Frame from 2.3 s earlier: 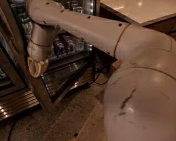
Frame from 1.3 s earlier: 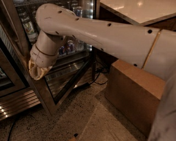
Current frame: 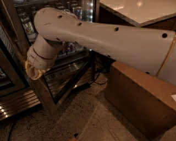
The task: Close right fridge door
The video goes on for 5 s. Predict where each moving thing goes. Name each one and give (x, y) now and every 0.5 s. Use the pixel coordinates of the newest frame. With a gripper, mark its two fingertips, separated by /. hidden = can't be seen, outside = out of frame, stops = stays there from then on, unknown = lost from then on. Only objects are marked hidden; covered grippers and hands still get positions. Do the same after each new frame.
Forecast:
steel-framed glass fridge door: (54, 45) (54, 44) (54, 44) (61, 43) (68, 42) (84, 41) (89, 41) stops
robot gripper: (32, 79)/(34, 80) (33, 74)/(35, 75) (34, 70)/(35, 70) (34, 68)/(36, 68) (34, 65)/(36, 66) (34, 65)/(36, 66) (34, 64)/(36, 65) (34, 63)/(36, 63) (35, 61)/(37, 61) (36, 58)/(38, 59) (37, 54)/(37, 56)

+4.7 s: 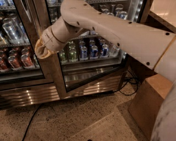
steel-framed glass fridge door: (89, 41) (89, 41) (90, 42) (90, 42) (90, 41) (89, 41) (89, 41) (93, 42) (105, 44) (118, 46) (122, 47)
robot gripper: (37, 56)/(38, 58) (41, 52)/(41, 54) (53, 47)/(54, 49) (52, 47)/(52, 49) (52, 46)/(53, 48) (53, 45)/(54, 47) (54, 46)/(54, 48) (55, 46)/(55, 48) (54, 47)/(55, 49) stops

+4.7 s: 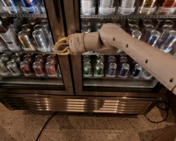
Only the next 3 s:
robot gripper: (54, 48)/(54, 50) (54, 48)/(54, 50) (54, 48)/(54, 50) (53, 45)/(55, 55) (51, 39)/(58, 66) (51, 36)/(60, 72) (51, 36)/(60, 73)

